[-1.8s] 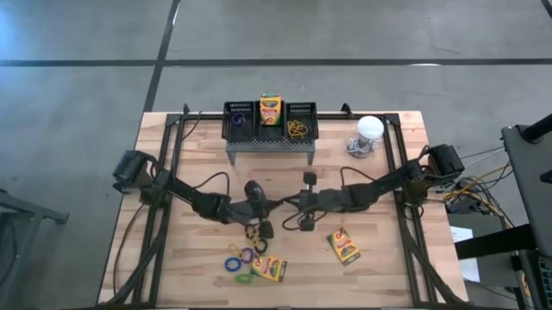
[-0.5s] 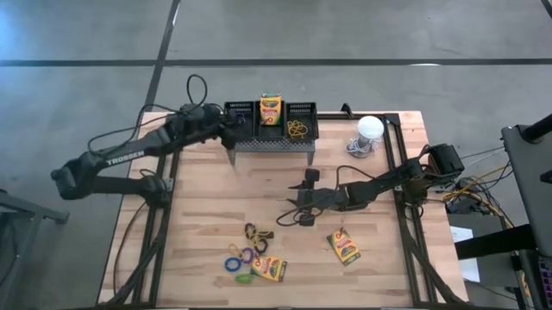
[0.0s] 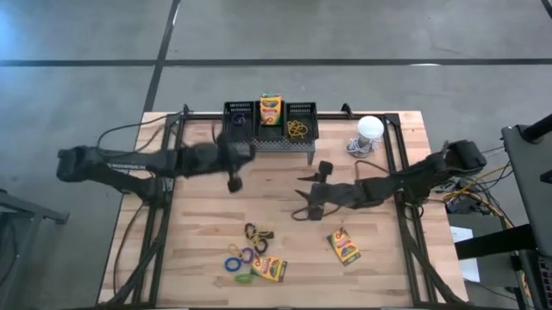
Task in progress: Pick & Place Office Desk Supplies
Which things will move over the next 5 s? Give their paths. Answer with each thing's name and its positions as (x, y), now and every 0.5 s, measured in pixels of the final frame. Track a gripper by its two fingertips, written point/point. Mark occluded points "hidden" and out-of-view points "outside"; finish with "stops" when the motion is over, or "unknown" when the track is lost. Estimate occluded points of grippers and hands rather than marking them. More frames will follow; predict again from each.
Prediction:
small black clip: (252, 151) (277, 189) (278, 190) (279, 192) (298, 145) (300, 130) stops
yellow rubber band: (260, 234) (260, 234) (263, 232) (268, 227) (321, 213) stops
robot's left gripper: (254, 159)/(254, 160) (275, 195)/(275, 196) (276, 196)/(276, 196) (275, 195)/(276, 197) (273, 184)/(275, 198) stops
robot's right gripper: (295, 189)/(298, 179) (290, 205)/(289, 193) (278, 197)/(280, 183) (276, 192)/(277, 190) (295, 134)/(295, 134) (298, 121)/(300, 118) (297, 123)/(303, 113) (307, 155)/(311, 143) (320, 203)/(320, 190) (327, 208)/(327, 196) (320, 219)/(319, 208)

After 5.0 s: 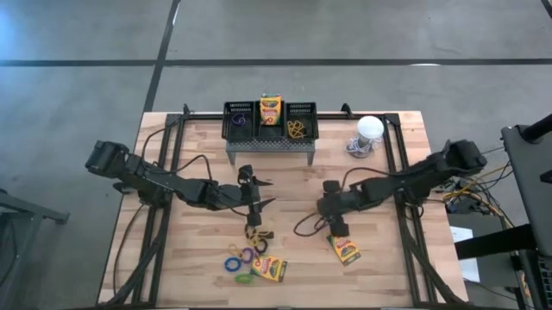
yellow rubber band: (321, 213) (320, 214) (305, 205) (293, 165) (297, 129) (296, 121) (297, 130) stops
yellow crayon box: (343, 247) (343, 247) (343, 247) (343, 247) (343, 247) (343, 247) (343, 247) (343, 247) (333, 244) (307, 235) (293, 224)
robot's left gripper: (273, 185)/(275, 198) (272, 184)/(275, 198) (272, 186)/(275, 200) (272, 190)/(274, 203) (272, 189)/(274, 203) (272, 189)/(274, 203) (271, 190)/(274, 203) (288, 210)/(287, 222) (301, 219)/(300, 224) (294, 219)/(294, 223) (283, 211)/(283, 214)
robot's right gripper: (320, 219)/(319, 208) (317, 215)/(317, 209) (292, 206)/(291, 205) (288, 165)/(288, 165) (310, 129)/(310, 129) (301, 120)/(301, 120) (301, 125)/(304, 116) (337, 221)/(333, 212) (357, 247)/(355, 243) (315, 224)/(314, 222) (304, 245)/(303, 243)

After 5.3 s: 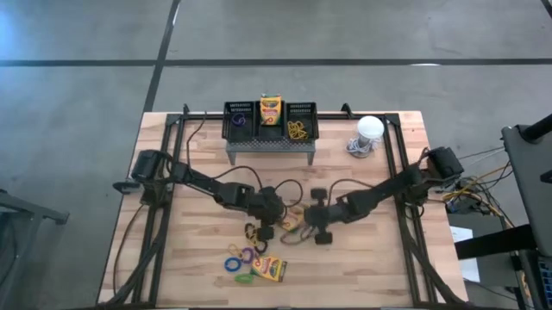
robot's left gripper: (279, 220)/(279, 223) (282, 226)/(281, 230) (283, 229)/(282, 229) (284, 228)/(284, 229) (286, 218)/(286, 218) (287, 204)/(287, 204) (278, 236)/(278, 236) (275, 238)/(275, 238) (278, 234)/(278, 234) (281, 231)/(281, 231) (286, 222)/(286, 222)
robot's right gripper: (305, 222)/(305, 219) (302, 213)/(302, 206) (296, 214)/(297, 202) (298, 221)/(298, 210) (299, 223)/(298, 213) (299, 225)/(297, 215) (303, 225)/(304, 215) (301, 224)/(302, 215) (296, 226)/(297, 217) (293, 227)/(294, 218) (288, 231)/(287, 221)

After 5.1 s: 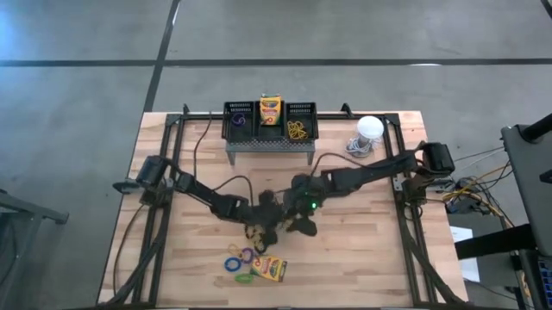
yellow crayon box: (285, 218) (297, 210) (309, 202) (307, 195) (284, 170) (273, 129) (271, 114) (269, 111) (270, 121) stops
yellow rubber band: (254, 235) (254, 235) (254, 235) (255, 236) (258, 229) (262, 225) (263, 225) (263, 225) (263, 225) (262, 227) (261, 229)
robot's left gripper: (286, 216)/(286, 216) (285, 214)/(285, 214) (284, 214)/(284, 214) (278, 221)/(278, 221) (261, 210)/(261, 210) (258, 203)/(258, 203) (258, 200)/(258, 200) (258, 201)/(258, 201) (258, 201)/(258, 201) (258, 204)/(258, 204) (245, 222)/(247, 225)
robot's right gripper: (288, 234)/(286, 223) (292, 233)/(290, 219) (317, 217)/(315, 206) (316, 211)/(316, 209) (287, 183)/(287, 183) (275, 124)/(275, 124) (273, 117)/(273, 116) (272, 106)/(272, 106) (275, 97)/(277, 91) (285, 160)/(285, 156) (298, 198)/(298, 196)

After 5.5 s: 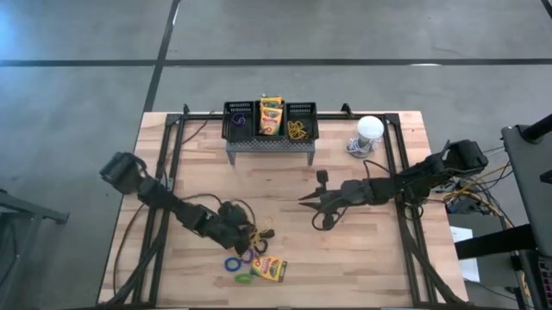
black coil hair tie: (248, 232) hidden hidden hidden hidden hidden hidden hidden hidden hidden (236, 127)
yellow rubber band: (260, 232) (257, 228) (255, 224) (254, 221) (253, 217) (253, 215) stops
robot's left gripper: (250, 223)/(253, 230) (250, 223)/(250, 224) (252, 197)/(252, 198) (252, 207)/(252, 208) (242, 196)/(242, 197) (234, 178)/(234, 179) (242, 159)/(243, 160) (236, 119)/(236, 120) (232, 120)/(237, 125) (247, 152)/(251, 160) (254, 217)/(254, 226)

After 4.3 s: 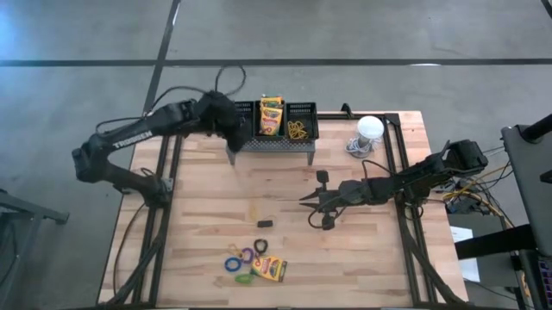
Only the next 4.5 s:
small black clip: (265, 224) (265, 224) (265, 224) (265, 224) (268, 223) (273, 221) stops
robot's left gripper: (239, 124)/(244, 131) (253, 201)/(254, 210) (253, 211)/(254, 224) (263, 216)/(264, 231) (264, 219)/(265, 226) (277, 216)/(277, 217) stops
robot's right gripper: (299, 204)/(299, 201) (299, 204)/(299, 201) (299, 203)/(299, 201) (299, 203)/(299, 201) (299, 203)/(299, 201) (300, 209)/(299, 207) (290, 230)/(288, 224) (283, 226)/(280, 217) (282, 222)/(281, 218) (283, 219)/(282, 214)

